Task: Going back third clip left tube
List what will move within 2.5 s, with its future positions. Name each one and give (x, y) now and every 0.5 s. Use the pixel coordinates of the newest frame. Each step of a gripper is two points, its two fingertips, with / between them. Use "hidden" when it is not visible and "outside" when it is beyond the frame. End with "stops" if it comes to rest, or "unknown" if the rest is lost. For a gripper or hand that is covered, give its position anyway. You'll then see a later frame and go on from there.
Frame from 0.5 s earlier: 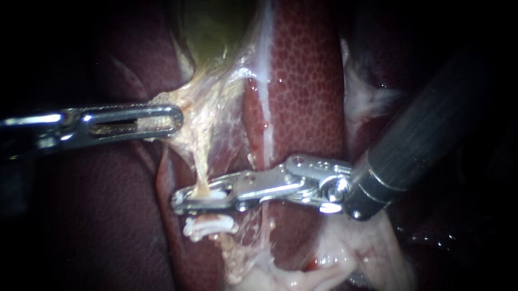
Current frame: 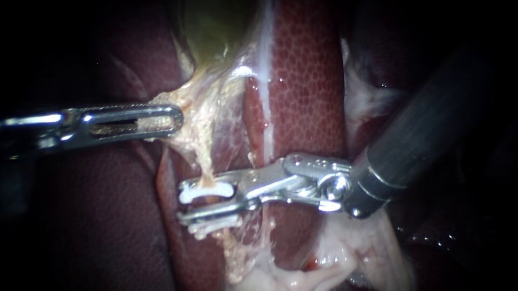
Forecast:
white surgical clip: (206, 192) (210, 187) (210, 187) (219, 184) (234, 182) (236, 181)
gallbladder neck and duct tissue: (201, 136) (201, 136) (201, 136) (210, 136) (227, 137) (231, 137)
left gripper: (183, 119)/(180, 112) (182, 118)/(179, 112) (182, 118)/(179, 112) (195, 119)/(192, 113) (227, 124)/(223, 119) (233, 124)/(229, 118)
right gripper: (180, 186)/(179, 217) (220, 159)/(223, 204) (280, 152)/(282, 200) (309, 141)/(315, 193) (308, 140)/(313, 191) (306, 140)/(310, 191)

